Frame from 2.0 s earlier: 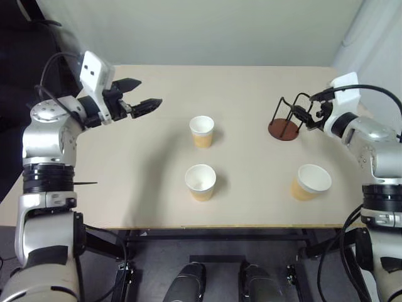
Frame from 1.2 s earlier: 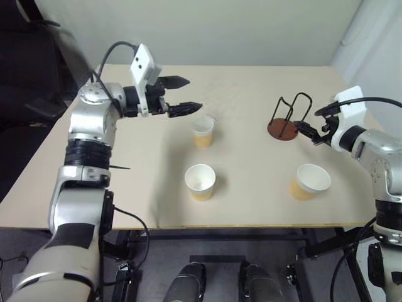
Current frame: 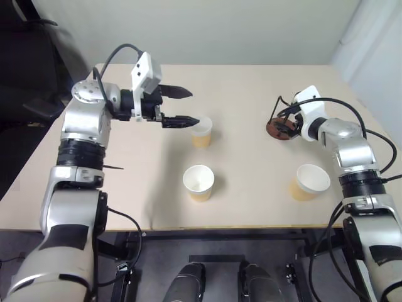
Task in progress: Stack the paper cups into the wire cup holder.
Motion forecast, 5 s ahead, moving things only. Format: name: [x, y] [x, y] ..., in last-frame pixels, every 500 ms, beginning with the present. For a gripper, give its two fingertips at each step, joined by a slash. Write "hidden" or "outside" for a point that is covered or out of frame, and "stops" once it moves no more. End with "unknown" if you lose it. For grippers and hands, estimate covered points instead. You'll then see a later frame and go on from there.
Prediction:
wire cup holder with wooden base: [286, 118] [286, 118] [286, 118] [274, 127] [254, 143] [244, 151] [238, 160] [237, 164] [239, 164] [242, 164] [243, 163]
left gripper: [193, 94]/[200, 121] [191, 94]/[198, 121] [188, 94]/[195, 121] [186, 102]/[190, 128] [181, 120]/[181, 146] [180, 132]/[177, 160] stops
right gripper: [278, 115]/[273, 124] [274, 113]/[273, 119] [272, 111]/[274, 116] [265, 119]/[266, 124] [248, 136]/[247, 141] [238, 146]/[236, 151] [232, 155]/[231, 160] [230, 158]/[229, 165] [233, 156]/[232, 168] [235, 154]/[234, 171] [240, 148]/[237, 174]

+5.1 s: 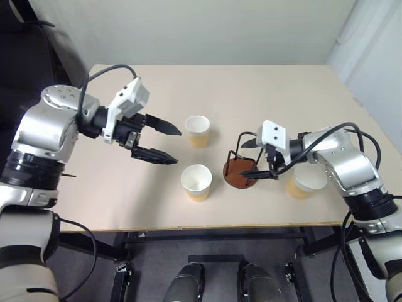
wire cup holder with wooden base: [243, 162] [245, 162] [245, 162] [247, 162] [246, 162] [246, 162] [246, 162] [248, 163] [251, 163] stops
tan and white paper cup: [197, 182] [197, 182] [197, 182] [199, 182] [197, 182] [192, 182] [183, 179] [194, 153] [206, 131] [216, 132] [231, 131]
tan and white paper cup: [307, 181] [307, 181] [308, 181] [310, 182] [309, 182] [309, 182] [309, 182] [312, 183] [315, 184] stops
left gripper: [182, 134]/[178, 162] [182, 135]/[178, 162] [186, 142]/[181, 171] [199, 146]/[195, 174] [205, 155]/[201, 181] [202, 164]/[197, 186] [190, 167]/[188, 172] [202, 139]/[199, 145] [215, 117]/[212, 123] [228, 118]/[225, 125] [245, 118]/[241, 125]
right gripper: [241, 147]/[237, 174] [263, 129]/[258, 159] [264, 126]/[258, 159] [266, 123]/[258, 156] [265, 123]/[257, 156] [265, 123]/[257, 156] [264, 125]/[258, 159] [278, 130]/[273, 163] [293, 132]/[289, 165] [305, 132]/[301, 164] [314, 134]/[310, 167]

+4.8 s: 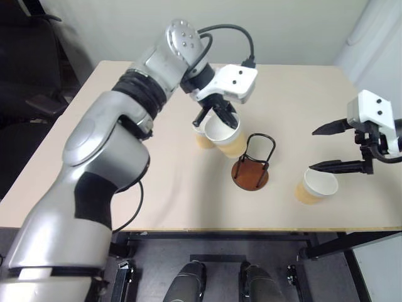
tan and white paper cup: [225, 135] [240, 127] [245, 128] [249, 132] [254, 144] [258, 160] [254, 160] [256, 159] [253, 160] stops
tan and white paper cup: [317, 185] [319, 186] [319, 186] [320, 186] [320, 186] [320, 186] [315, 184] [317, 184] [314, 184] [313, 179] [311, 133]
left gripper: [239, 121]/[236, 128] [253, 114]/[250, 120] [260, 115]/[257, 122] [264, 120]/[261, 126] [268, 122]/[261, 133] [278, 112]/[259, 141] [241, 81]/[237, 114] [218, 140]/[207, 169] [218, 136]/[208, 165] [206, 128]/[199, 157] [195, 125]/[189, 153]
right gripper: [312, 133]/[308, 167] [316, 134]/[313, 167] [317, 135]/[313, 169] [316, 138]/[312, 171] [315, 138]/[312, 172] [315, 138]/[312, 172] [307, 145]/[300, 177] [315, 164]/[310, 195] [312, 171]/[311, 199] [312, 181]/[309, 193] [315, 139]/[306, 148]

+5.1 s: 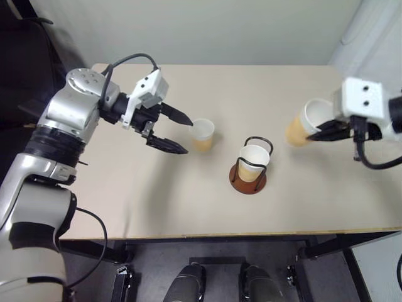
tan and white paper cup: [310, 122] [280, 120] [273, 129] [268, 138] [264, 144] [253, 156] stops
left gripper: [193, 125]/[188, 152] [199, 126]/[193, 153] [201, 126]/[195, 153] [201, 125]/[195, 153] [202, 125]/[195, 153] [202, 124]/[196, 151] [199, 116]/[193, 144] [195, 115]/[186, 141] [196, 122]/[187, 145] [199, 128]/[192, 145] [194, 136]/[192, 140]
right gripper: [315, 128]/[306, 138] [285, 125]/[276, 136] [278, 135]/[271, 145] [273, 145]/[268, 154] [267, 152]/[264, 160] [257, 139]/[260, 158] [267, 95]/[261, 124] [285, 93]/[277, 117] [291, 93]/[283, 118] [292, 96]/[283, 121] [297, 104]/[288, 131]

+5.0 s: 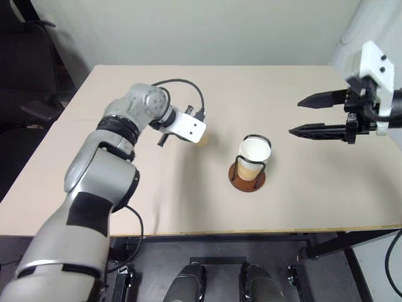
tan and white paper cup: [197, 131] [190, 129] [212, 105] [235, 99] [253, 112] [260, 122] [259, 130] [257, 138] [260, 151] stops
left gripper: [194, 136]/[192, 140] [187, 132]/[184, 136] [208, 110]/[205, 116] [229, 104]/[226, 111] [244, 115]/[241, 122] [250, 124]/[247, 131] [249, 131]/[245, 138] [247, 137]/[244, 145] [253, 139]/[241, 150] [250, 105]/[234, 137] [197, 101]/[204, 126]
right gripper: [297, 104]/[288, 131] [299, 115]/[293, 142] [306, 121]/[301, 146] [318, 109]/[313, 134] [339, 91]/[331, 115] [346, 89]/[338, 113] [345, 92]/[337, 116] [344, 94]/[336, 118] [343, 99]/[335, 123] [333, 107]/[324, 130] [298, 106]/[284, 122]

